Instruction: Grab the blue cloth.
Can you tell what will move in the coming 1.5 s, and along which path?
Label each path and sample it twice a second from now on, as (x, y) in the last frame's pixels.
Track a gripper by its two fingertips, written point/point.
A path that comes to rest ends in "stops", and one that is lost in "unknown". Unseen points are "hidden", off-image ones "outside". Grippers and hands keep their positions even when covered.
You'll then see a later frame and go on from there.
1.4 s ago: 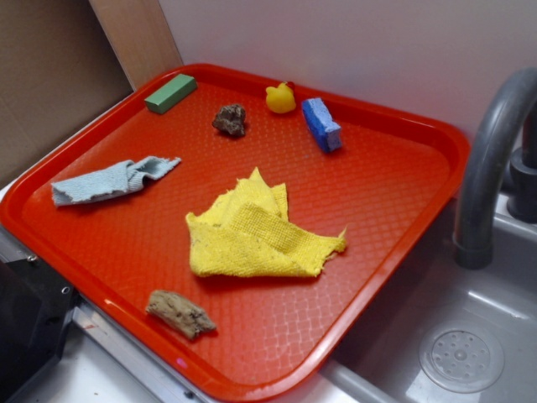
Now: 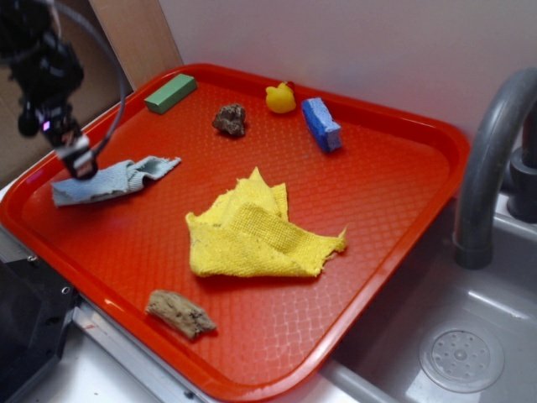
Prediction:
light blue cloth: (113, 181) (116, 180) (128, 171) (128, 118)
robot's right gripper: (65, 130)/(89, 156) (94, 176)/(109, 200) (108, 169)/(117, 180) (109, 100)/(120, 104)

